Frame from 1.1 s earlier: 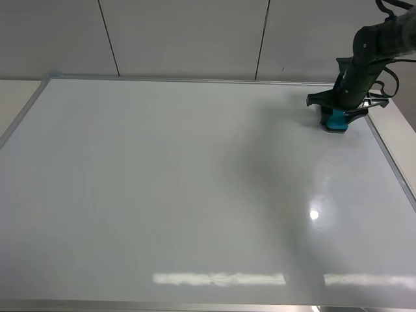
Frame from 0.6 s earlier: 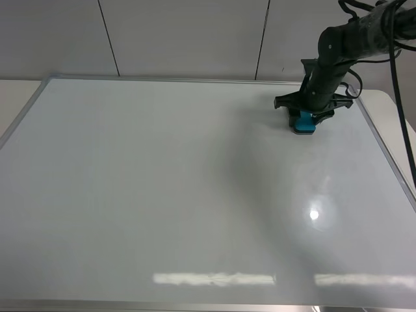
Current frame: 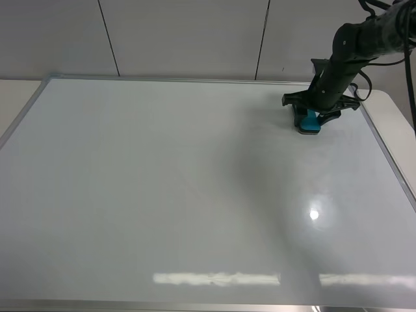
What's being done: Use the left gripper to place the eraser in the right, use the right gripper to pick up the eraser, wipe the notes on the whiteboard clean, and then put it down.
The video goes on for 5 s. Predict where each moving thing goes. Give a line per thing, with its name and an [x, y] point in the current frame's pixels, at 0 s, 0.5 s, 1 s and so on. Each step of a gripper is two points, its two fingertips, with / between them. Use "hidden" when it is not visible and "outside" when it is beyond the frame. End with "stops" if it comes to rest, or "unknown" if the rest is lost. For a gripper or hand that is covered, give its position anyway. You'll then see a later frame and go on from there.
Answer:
blue whiteboard eraser: [306, 118] [320, 115] [306, 114] [324, 114] [322, 121] [331, 133] [347, 154] [352, 169] [351, 173] [349, 172] [347, 175]
black robot gripper: [296, 125]/[318, 123] [310, 120]/[332, 120] [296, 120]/[318, 119] [314, 119]/[335, 119] [313, 128]/[336, 127] [321, 141]/[346, 139] [337, 163]/[364, 159] [341, 180]/[370, 176] [340, 185]/[370, 182] [337, 184]/[367, 183] [334, 186]/[369, 185]

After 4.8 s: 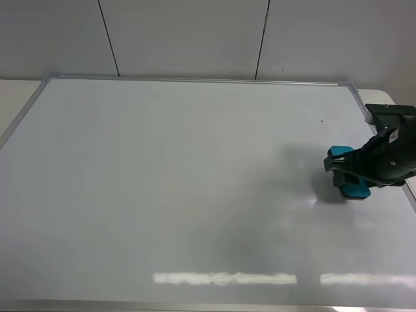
blue whiteboard eraser: [349, 172] [345, 181] [342, 188] stops
black robot gripper: [337, 184]/[367, 183] [329, 189]/[372, 189] [324, 193]/[377, 193] [322, 193]/[376, 193] outside outside outside outside outside outside outside

